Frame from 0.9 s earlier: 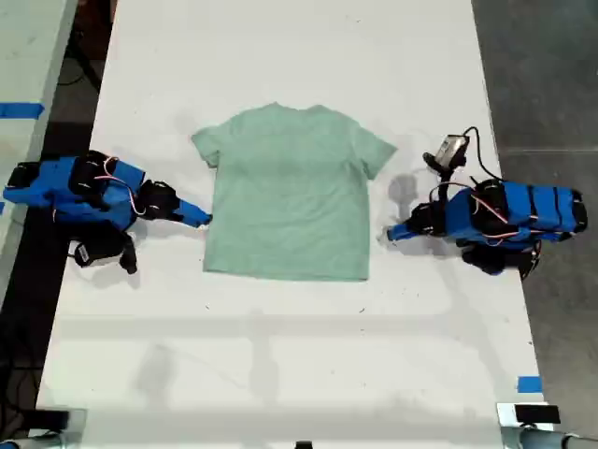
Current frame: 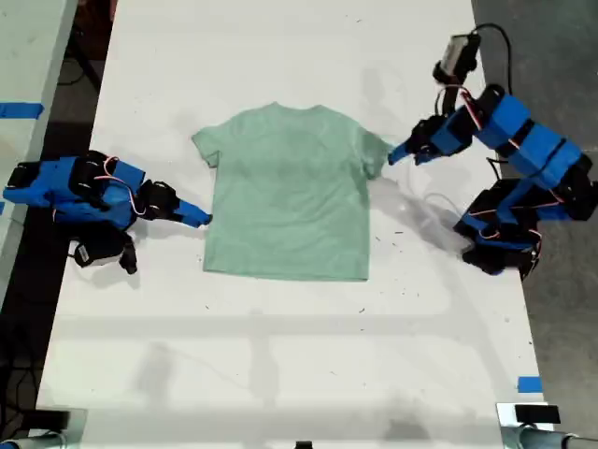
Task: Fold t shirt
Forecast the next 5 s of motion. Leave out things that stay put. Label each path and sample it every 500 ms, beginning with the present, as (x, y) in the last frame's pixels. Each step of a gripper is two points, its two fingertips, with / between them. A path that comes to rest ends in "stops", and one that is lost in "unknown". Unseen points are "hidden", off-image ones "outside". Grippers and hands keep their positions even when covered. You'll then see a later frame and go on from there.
mint green t-shirt: (290, 190) (290, 190) (296, 192) (306, 191) stops
robot's right gripper: (418, 163)/(402, 160) (409, 134)/(391, 132) (410, 149)/(399, 147) (415, 131)/(412, 130) (331, 152)/(323, 152) (371, 139)/(369, 139) (399, 218)/(398, 218) stops

